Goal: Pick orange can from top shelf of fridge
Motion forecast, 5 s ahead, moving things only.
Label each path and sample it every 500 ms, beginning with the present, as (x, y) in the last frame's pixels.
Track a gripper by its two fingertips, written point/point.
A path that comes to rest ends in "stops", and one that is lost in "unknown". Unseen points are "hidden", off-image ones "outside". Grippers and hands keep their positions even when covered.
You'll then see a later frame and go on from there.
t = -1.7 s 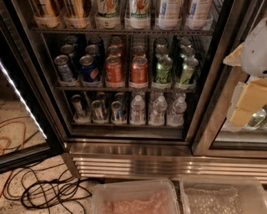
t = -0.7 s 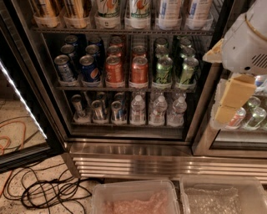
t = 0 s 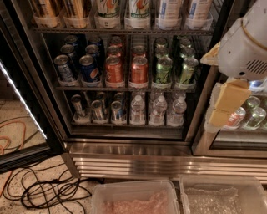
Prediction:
robot gripper: (209, 129)/(202, 61) (168, 122)/(178, 59) (142, 121)/(160, 61) (124, 123)/(144, 64) (105, 126)/(129, 67) (93, 126)/(118, 70) (75, 115)/(104, 64) (54, 98)/(88, 52) (50, 89)/(84, 45) (49, 84)/(83, 43) (36, 76)/(75, 39)

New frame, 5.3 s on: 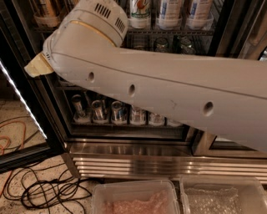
robot gripper: (26, 70)/(69, 36) (27, 59)/(71, 33) (28, 47)/(72, 31) (31, 36)/(75, 27) (35, 25)/(81, 18) (33, 20)/(77, 12) (27, 17)/(63, 9) (25, 15)/(57, 8) (26, 16)/(55, 8) (30, 16)/(58, 10) (33, 15)/(61, 9)

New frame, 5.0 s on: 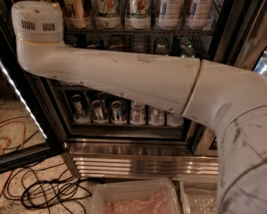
robot gripper: (33, 15)/(61, 9) (34, 13)/(61, 8) (34, 11)/(62, 6) (33, 10)/(62, 5) (35, 9)/(60, 5) (36, 9)/(57, 5) (37, 9)/(56, 5) (35, 8)/(56, 4) (35, 6)/(57, 3) (36, 4)/(58, 1) (37, 1)/(59, 0)

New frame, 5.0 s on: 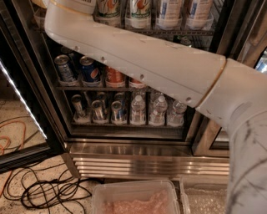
orange can: hidden (56, 2) (60, 4) (59, 11) (60, 33) (62, 58) (66, 70) (84, 87) (119, 115) (136, 133) (141, 137)
robot gripper: (37, 1)/(59, 0) (43, 0)/(65, 0) (47, 1)/(70, 0) (42, 8)/(69, 3) (43, 29)/(71, 25) (45, 53)/(73, 50) (50, 64)/(78, 62) (72, 82)/(96, 80) (108, 112)/(133, 112) (125, 128)/(149, 130) (129, 132)/(154, 135)

